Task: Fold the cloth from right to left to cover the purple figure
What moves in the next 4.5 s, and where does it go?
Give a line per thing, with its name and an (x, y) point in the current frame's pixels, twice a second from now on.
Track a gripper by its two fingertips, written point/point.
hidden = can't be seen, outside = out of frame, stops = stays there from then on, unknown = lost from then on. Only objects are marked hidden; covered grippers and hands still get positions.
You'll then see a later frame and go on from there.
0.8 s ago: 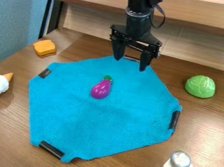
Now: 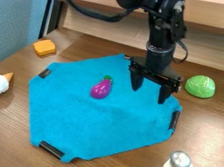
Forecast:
blue cloth: (99, 106) (100, 106) (100, 106) (100, 106) (99, 106) (97, 104) (93, 99) (90, 95) stops
purple toy eggplant: (102, 88) (102, 88) (103, 88) (107, 89) (113, 91) (118, 93) hidden hidden hidden hidden
black robot gripper: (135, 90)/(160, 104) (154, 105)/(182, 118) (158, 115)/(181, 125) (154, 109)/(172, 116) (145, 93)/(155, 97) (133, 79)/(137, 81) (106, 73)/(110, 74) (84, 70)/(88, 70) (85, 74)/(100, 78) (94, 70)/(115, 76)

